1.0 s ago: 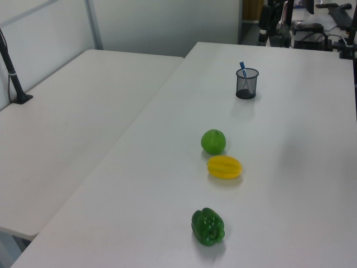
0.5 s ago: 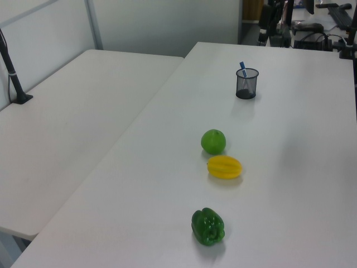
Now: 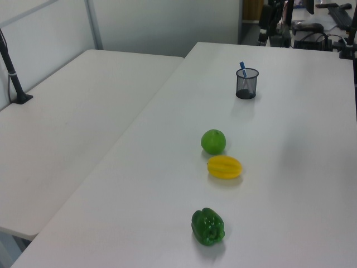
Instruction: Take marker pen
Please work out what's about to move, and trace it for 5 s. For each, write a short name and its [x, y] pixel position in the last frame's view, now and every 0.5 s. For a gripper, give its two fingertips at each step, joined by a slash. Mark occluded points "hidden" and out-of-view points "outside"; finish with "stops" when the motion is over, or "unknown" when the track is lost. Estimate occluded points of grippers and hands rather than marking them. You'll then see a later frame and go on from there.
blue and white marker pen: [247, 78] [247, 78] [247, 78] [247, 78] [247, 78] [247, 78] [247, 78] [248, 78] [247, 73] [246, 56] [247, 44]
gripper: [270, 36]/[262, 41] [265, 28]/[256, 34] [257, 24]/[243, 30] [253, 31]/[238, 37] [248, 46]/[235, 53] [248, 60]/[239, 66] [244, 65]/[237, 70] [241, 66]/[239, 68] [241, 62]/[238, 64] [240, 42]/[237, 44] [240, 23]/[237, 25]

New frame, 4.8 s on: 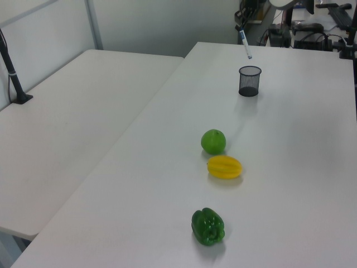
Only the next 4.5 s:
blue and white marker pen: [245, 44] [250, 45] [255, 61] [257, 98] [255, 126] [250, 138] stops
gripper: [240, 28]/[237, 30] [242, 17]/[239, 18] [245, 43]/[242, 45] [241, 86]/[239, 87] [240, 118]/[238, 120] [234, 130]/[232, 132] [234, 129]/[230, 138] [230, 118]/[225, 129] [242, 81]/[234, 91] [276, 46]/[265, 55]

